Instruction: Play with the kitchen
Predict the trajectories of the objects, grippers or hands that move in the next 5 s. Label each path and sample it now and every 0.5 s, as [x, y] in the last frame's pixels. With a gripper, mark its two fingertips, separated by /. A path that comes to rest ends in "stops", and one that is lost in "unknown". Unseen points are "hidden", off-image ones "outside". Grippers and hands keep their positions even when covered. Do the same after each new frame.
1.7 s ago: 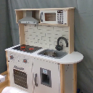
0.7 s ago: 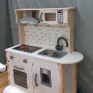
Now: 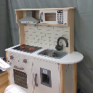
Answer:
gripper: [5, 59]/[11, 63] [6, 60]/[12, 64] [9, 61]/[15, 67] [12, 61]/[17, 67] [14, 60]/[19, 67] [15, 59]/[20, 66] [16, 59]/[21, 65] [20, 59]/[25, 66] [23, 58]/[28, 66] [23, 58]/[27, 65] [26, 61]/[26, 61]

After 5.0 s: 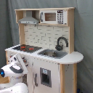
gripper: [26, 61]/[26, 61] [25, 61]/[25, 61] [25, 61]/[25, 61] [25, 61]/[25, 61] [26, 61]/[26, 61] [26, 61]/[26, 61] [26, 61]/[26, 61] [26, 61]/[26, 61] [26, 61]/[26, 61] [23, 61]/[29, 62] [24, 61]/[29, 63]

